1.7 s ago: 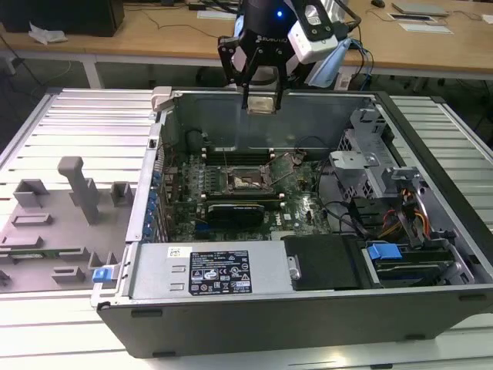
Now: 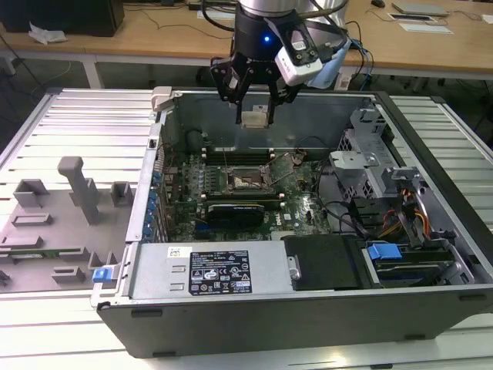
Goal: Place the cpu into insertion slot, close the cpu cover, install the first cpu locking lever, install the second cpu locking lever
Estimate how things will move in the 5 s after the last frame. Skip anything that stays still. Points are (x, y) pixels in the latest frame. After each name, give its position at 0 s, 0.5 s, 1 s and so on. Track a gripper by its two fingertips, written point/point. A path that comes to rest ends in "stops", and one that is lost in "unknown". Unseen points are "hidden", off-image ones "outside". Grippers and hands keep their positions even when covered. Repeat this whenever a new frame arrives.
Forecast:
silver CPU chip: (254, 119) (252, 123) (249, 129) (249, 132) (248, 136) (248, 140) stops
gripper: (267, 122)/(241, 121) (265, 125)/(239, 124) (263, 129)/(237, 129) (261, 135)/(236, 134) (261, 137)/(236, 137) (260, 141)/(236, 141) (260, 141)/(236, 141) (261, 142)/(237, 141) (262, 143)/(237, 140) stops

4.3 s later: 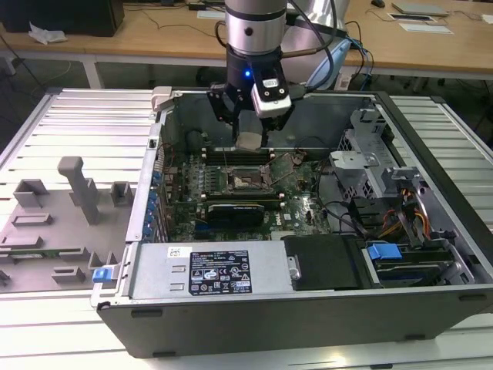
gripper: (262, 144)/(238, 140) (263, 146)/(239, 140) (263, 147)/(241, 139) (263, 148)/(242, 139) (263, 150)/(243, 139) (263, 151)/(244, 140) (262, 152)/(246, 140) (261, 154)/(247, 140) (260, 156)/(249, 141) stops

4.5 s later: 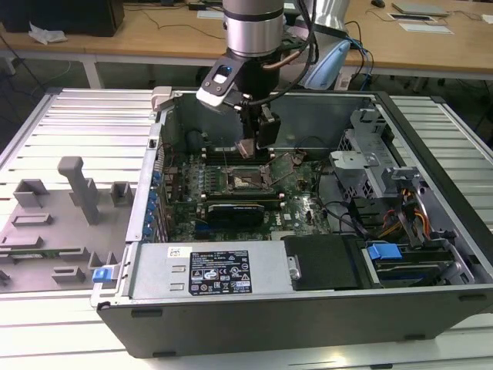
silver CPU chip: (249, 147) (249, 148) (250, 150) (250, 151) (251, 152) (251, 154) (251, 155) (251, 158) (251, 160) (250, 163) (250, 166)
gripper: (259, 157)/(250, 142) (258, 158)/(251, 142) (256, 159)/(252, 143) (257, 160)/(254, 144) (258, 161)/(255, 145) (257, 165)/(254, 149) (257, 167)/(254, 151) (257, 168)/(254, 152) (257, 171)/(254, 155) (256, 175)/(253, 159) (256, 177)/(253, 161)

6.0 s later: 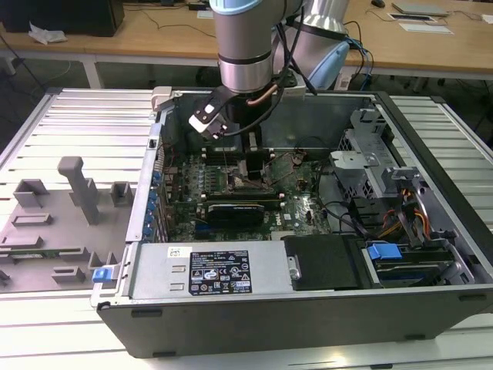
silver CPU chip: (249, 168) (248, 170) (248, 171) (247, 173) (247, 174) stops
gripper: (254, 178)/(252, 162) (253, 179)/(251, 164) (252, 180)/(250, 164) (251, 181)/(249, 166) (250, 183)/(249, 168) (250, 185)/(248, 169) stops

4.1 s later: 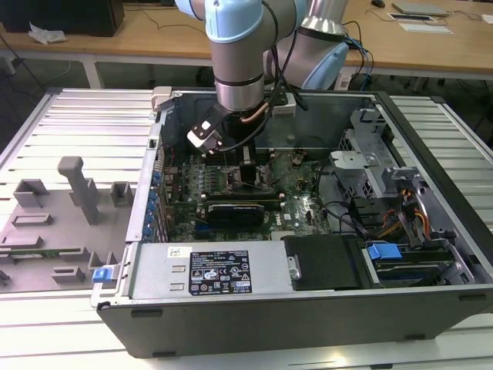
gripper: (249, 187)/(247, 172) (249, 187)/(247, 172) (249, 187)/(247, 172) (249, 187)/(247, 172) (249, 187)/(247, 172) (249, 187)/(247, 170) (249, 184)/(248, 167) (249, 183)/(248, 170) (249, 180)/(248, 173) (246, 177)/(246, 177) (246, 177)/(246, 177)

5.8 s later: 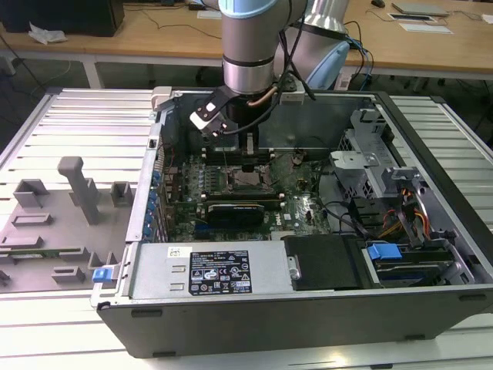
gripper: (248, 171)/(248, 171) (248, 167)/(248, 166) (249, 161)/(249, 161) (250, 155)/(250, 155) (250, 151)/(250, 151) (250, 151)/(250, 151) (250, 151)/(250, 151) (251, 151)/(251, 151) (256, 151)/(256, 151) (261, 151)/(261, 151) (278, 151)/(278, 151)

